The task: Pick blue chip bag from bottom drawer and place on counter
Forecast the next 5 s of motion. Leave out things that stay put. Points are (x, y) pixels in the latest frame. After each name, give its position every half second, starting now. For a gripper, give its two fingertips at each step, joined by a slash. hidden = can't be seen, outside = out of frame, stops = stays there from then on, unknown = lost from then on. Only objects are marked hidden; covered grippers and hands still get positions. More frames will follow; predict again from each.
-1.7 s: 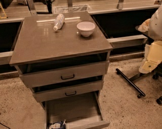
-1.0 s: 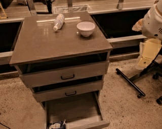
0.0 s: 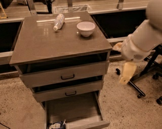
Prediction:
gripper with yellow fingers: (113, 49)/(122, 83) (96, 68)/(104, 100) (86, 79)/(94, 110) (81, 87)/(89, 116) (75, 95)/(84, 122) (74, 93)/(81, 119) (69, 94)/(77, 118) (66, 99)/(72, 122) (65, 101)/(71, 123) (63, 104)/(69, 123) (61, 108)/(67, 125)

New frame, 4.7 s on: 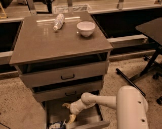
blue chip bag: (57, 126) (57, 126) (57, 126) (56, 126) (55, 126) (54, 124) (54, 120) (56, 114) (63, 103) (67, 93) (60, 93)
gripper with yellow fingers: (63, 106)/(68, 124) (61, 109)/(67, 126) (59, 113)/(65, 127) (57, 116)/(64, 128) (58, 121)/(61, 126) (59, 122)/(60, 124) (59, 119)/(60, 122) (63, 112)/(64, 116) (70, 99)/(72, 102) (74, 87)/(75, 90) (66, 86)/(67, 88)

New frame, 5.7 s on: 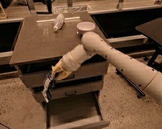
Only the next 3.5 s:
blue chip bag: (49, 84) (47, 71) (47, 54) (50, 47) (54, 40) (57, 35) (59, 36) (59, 37)
gripper with yellow fingers: (53, 76)/(55, 79) (50, 60)/(53, 62) (50, 43)/(53, 46) (55, 37)/(58, 40) (59, 31)/(62, 35) (61, 24)/(66, 33) (60, 16)/(70, 37) (59, 10)/(73, 40)

